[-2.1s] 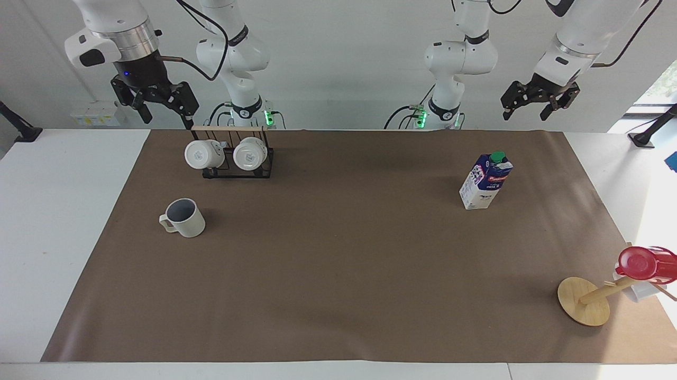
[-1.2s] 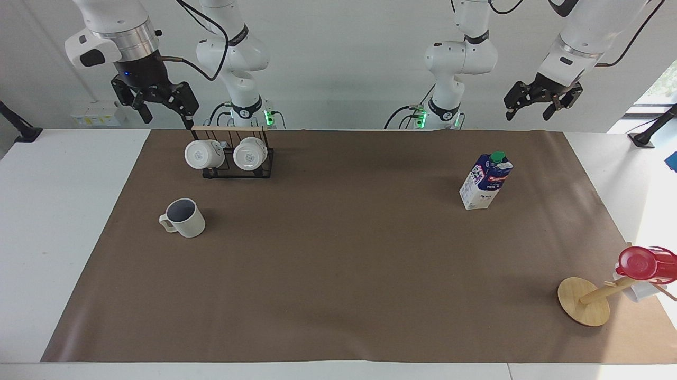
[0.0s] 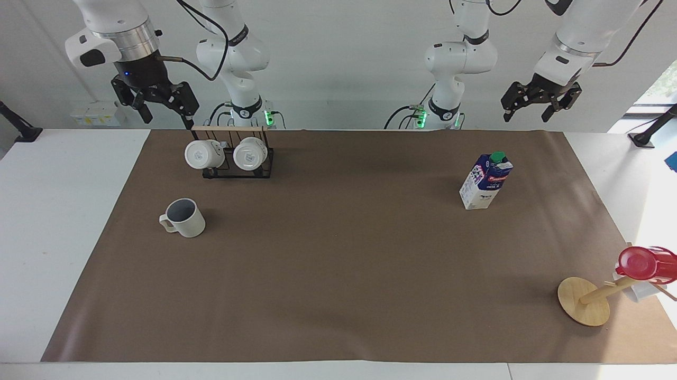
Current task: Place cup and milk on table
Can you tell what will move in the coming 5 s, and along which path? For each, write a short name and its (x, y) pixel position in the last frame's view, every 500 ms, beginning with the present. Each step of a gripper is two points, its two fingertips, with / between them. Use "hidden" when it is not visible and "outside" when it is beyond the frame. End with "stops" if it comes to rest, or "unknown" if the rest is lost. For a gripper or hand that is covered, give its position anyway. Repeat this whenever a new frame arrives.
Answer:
robot's left gripper: (509, 119)/(544, 119) (508, 120)/(543, 120) (507, 120)/(542, 120) (507, 120)/(542, 120) (508, 120)/(543, 120) (509, 120)/(544, 120) (510, 120)/(545, 120) (510, 120)/(545, 120) (510, 120)/(545, 120) (508, 121)/(543, 121) (500, 133)/(532, 133)
robot's right gripper: (150, 120)/(189, 126) (150, 120)/(189, 126) (150, 120)/(189, 126) (150, 120)/(188, 126) (146, 121)/(184, 128) (143, 143)/(181, 149) (151, 179)/(187, 181) (153, 196)/(185, 198) (152, 202)/(184, 205) (156, 210)/(185, 212) (162, 215)/(180, 216)

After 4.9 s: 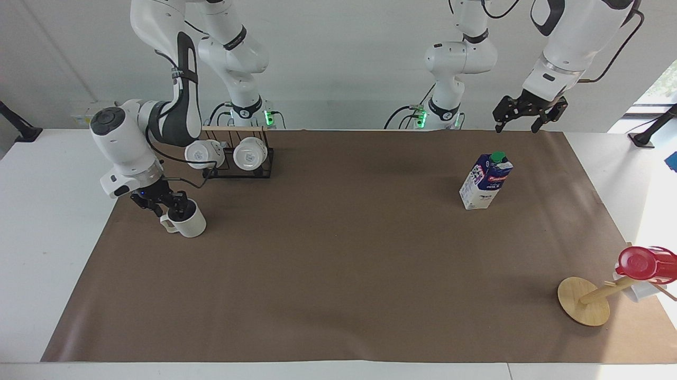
white mug with dark interior: (183, 217) (185, 219) (183, 222) (234, 229) (288, 219) (328, 203) (350, 199) stops
blue and white milk carton: (484, 182) (484, 182) (484, 182) (484, 182) (484, 182) (484, 182) (484, 182) (485, 182) (489, 181) (482, 178) (459, 174)
robot's left gripper: (500, 130)/(534, 130) (491, 153)/(522, 152) (486, 158)/(517, 158) (483, 166)/(513, 166) (484, 170)/(515, 171) (482, 171)/(513, 172) (485, 173)/(507, 174) (487, 173)/(504, 174) (489, 171)/(506, 172) (487, 165)/(505, 166) (458, 162)/(476, 161)
robot's right gripper: (161, 215)/(181, 216) (171, 215)/(173, 215) (169, 218)/(170, 218) (221, 222)/(222, 223) (275, 211)/(277, 212) (319, 195)/(320, 196) (342, 191)/(343, 191) (344, 191)/(345, 192) (335, 187)/(353, 194) (318, 179)/(346, 188) (242, 171)/(274, 177)

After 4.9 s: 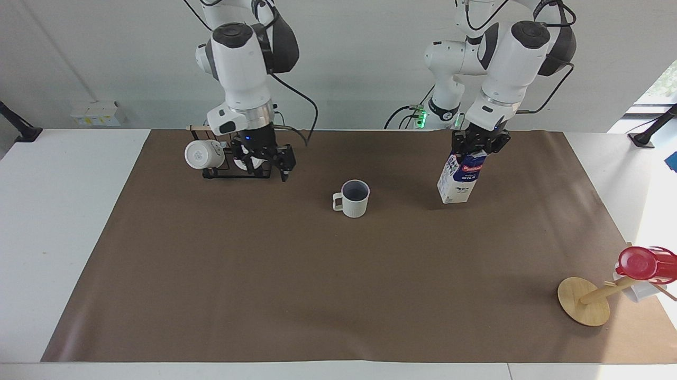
blue and white milk carton: (462, 174) (440, 173) (410, 179) (402, 184) stops
robot's left gripper: (461, 162)/(479, 162) (439, 159)/(457, 158) (406, 166)/(423, 165) (398, 174)/(415, 172) (394, 174)/(411, 173) (393, 175)/(413, 173) (389, 172)/(418, 169) (409, 152)/(441, 149) (478, 135)/(513, 134) (512, 123)/(548, 123) (522, 118)/(558, 119)
robot's right gripper: (253, 173)/(284, 179) (196, 147)/(231, 151) (168, 128)/(207, 131) (164, 127)/(203, 130) (161, 128)/(201, 132) (153, 128)/(192, 132) (153, 128)/(192, 132) (153, 128)/(192, 132) (153, 124)/(191, 128) (150, 117)/(189, 122) (149, 118)/(188, 122)

